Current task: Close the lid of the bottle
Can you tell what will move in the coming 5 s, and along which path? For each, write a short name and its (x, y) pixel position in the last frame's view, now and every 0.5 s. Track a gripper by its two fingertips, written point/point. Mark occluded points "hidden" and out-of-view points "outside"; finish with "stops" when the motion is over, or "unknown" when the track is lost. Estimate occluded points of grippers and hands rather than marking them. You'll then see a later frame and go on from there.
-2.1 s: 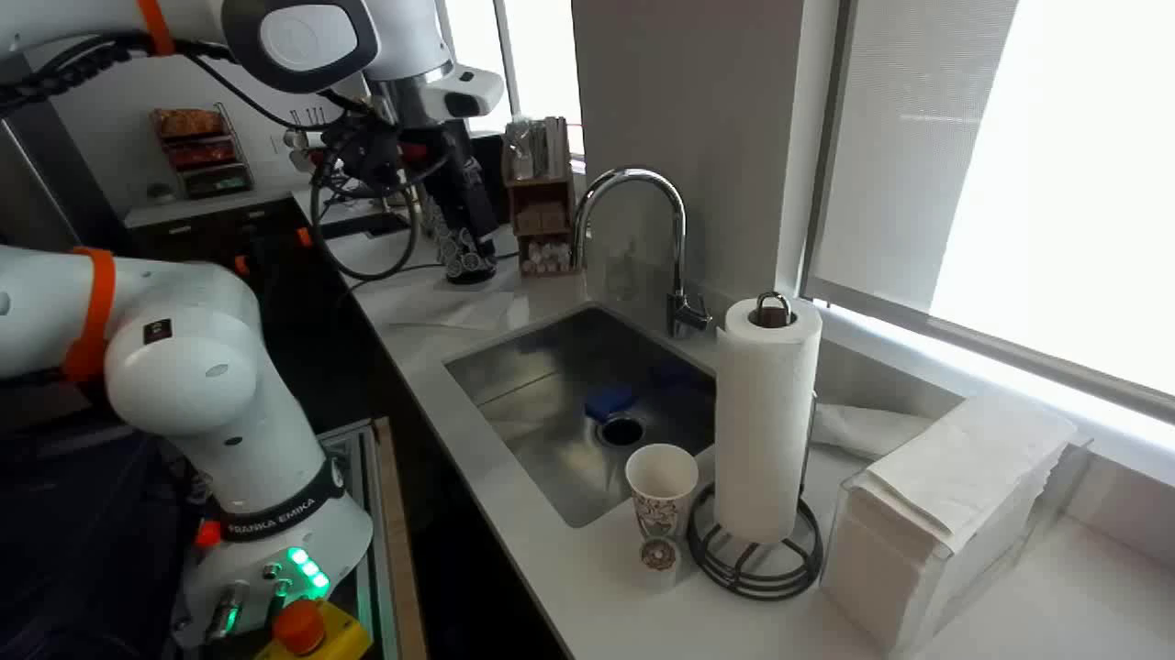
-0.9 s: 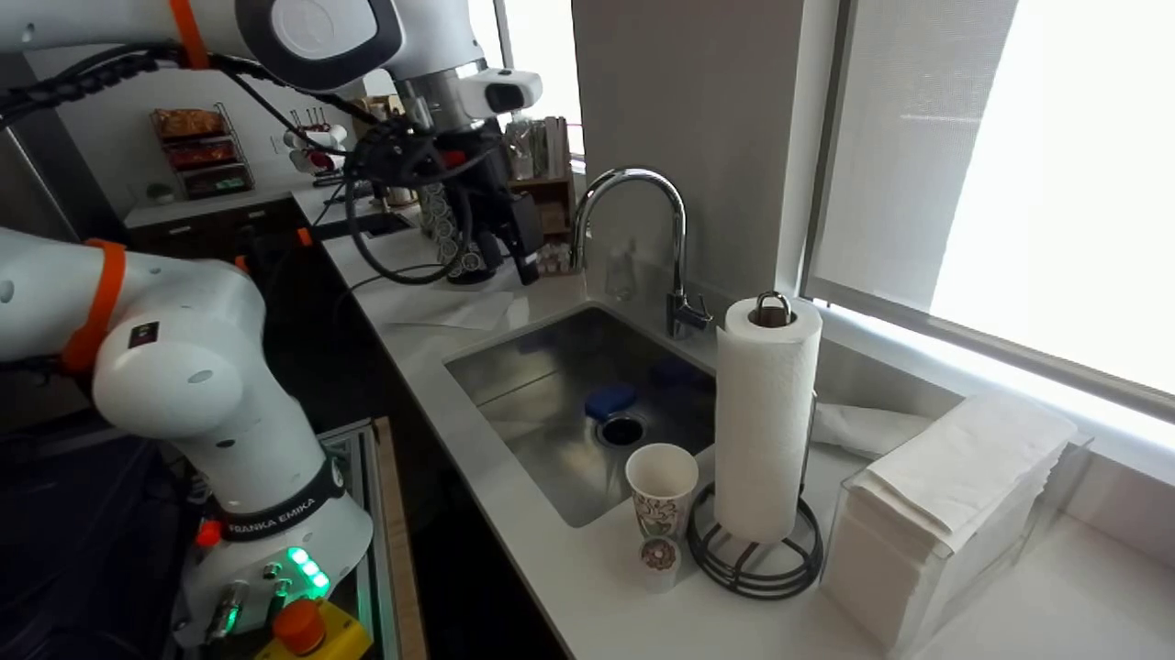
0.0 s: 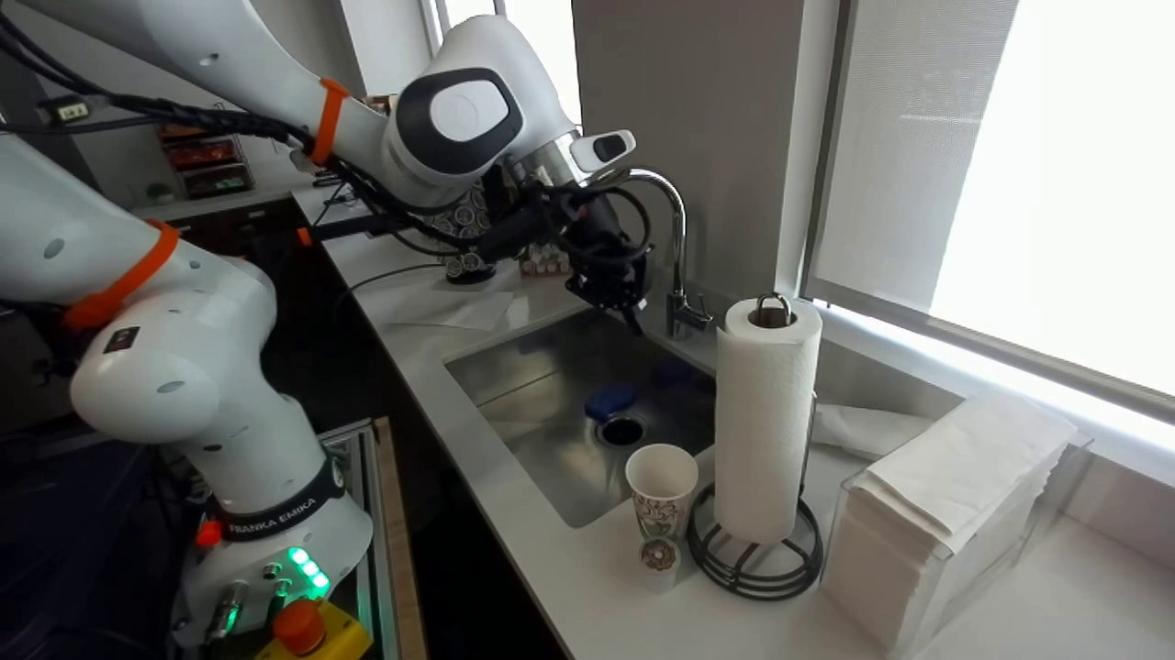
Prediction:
gripper: (644, 331)/(643, 331) (659, 328)/(658, 328) (682, 324)/(681, 324) (714, 340)/(713, 340) (736, 356)/(735, 356) (763, 341)/(763, 341) (771, 337)/(771, 337) (768, 342)/(768, 342) (762, 345)/(761, 345) (761, 338)/(761, 339) (768, 323)/(768, 323)

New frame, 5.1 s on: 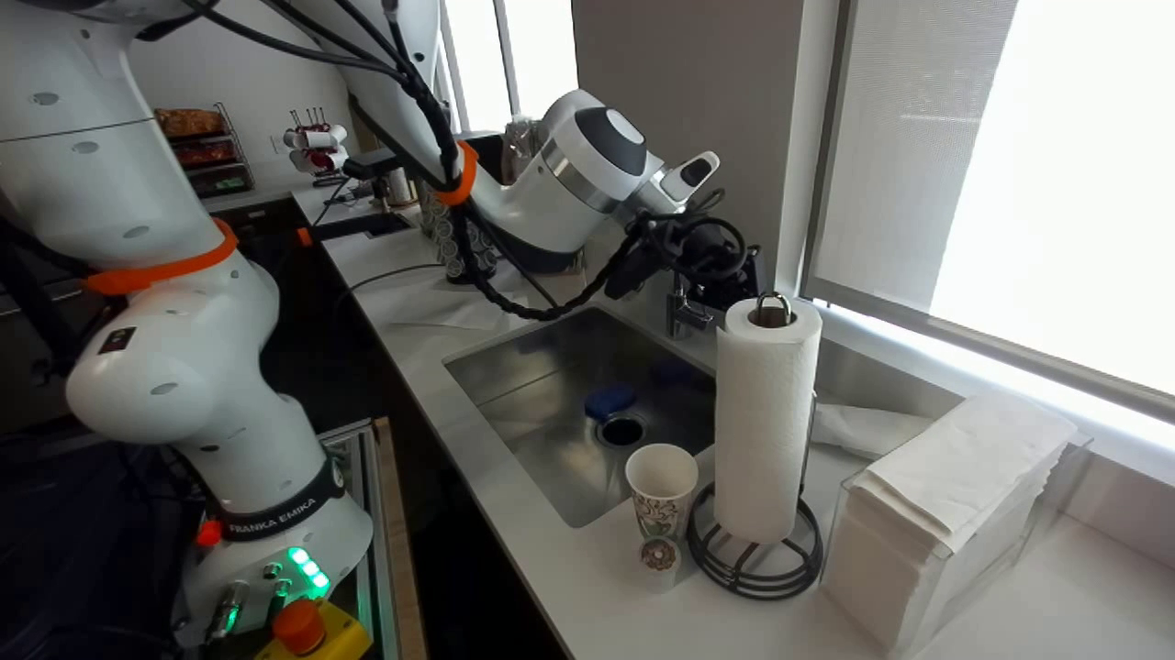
gripper: (769, 321)/(769, 321) (769, 319)/(768, 319) (768, 325)/(767, 325) (765, 325)/(765, 325) (765, 325)/(765, 326) (760, 328)/(759, 328) (744, 347)/(744, 347) (747, 324)/(747, 324) (748, 289)/(747, 289) (758, 303)/(758, 303) (758, 322)/(758, 322)

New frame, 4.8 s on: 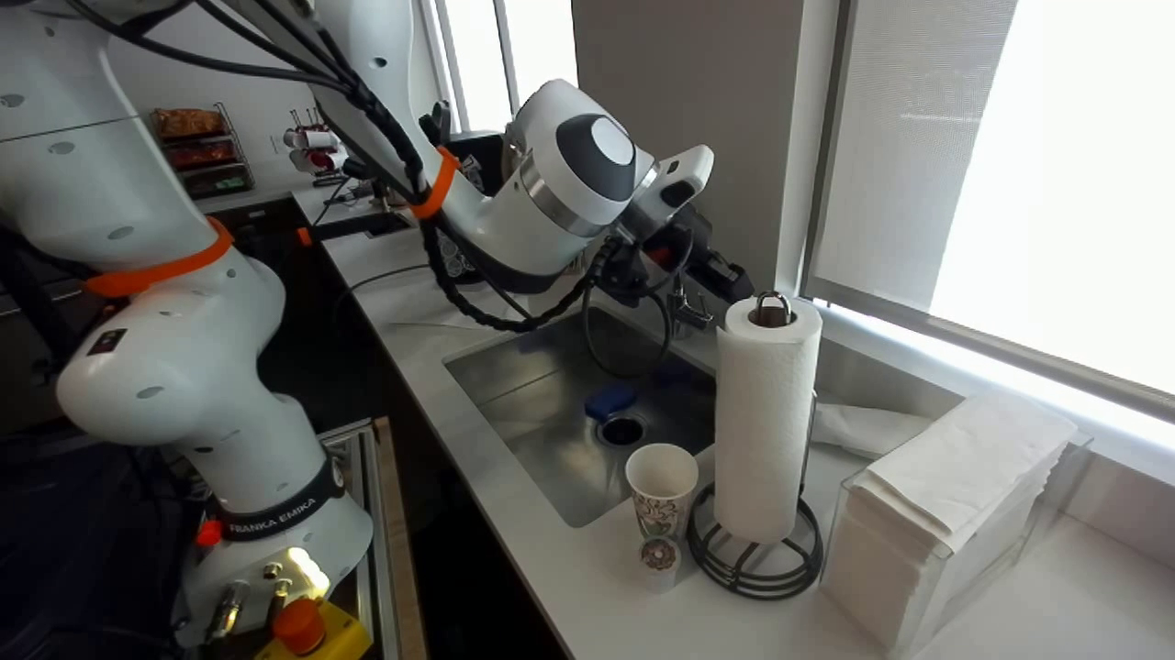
gripper: (758, 316)/(758, 316) (762, 322)/(762, 322) (767, 316)/(767, 316) (765, 323)/(764, 323) (769, 320)/(768, 320) (773, 320)/(773, 320) (773, 323)/(773, 323) (780, 322)/(779, 322) (775, 294)/(775, 294) (702, 280)/(697, 277) (613, 353)/(587, 330)

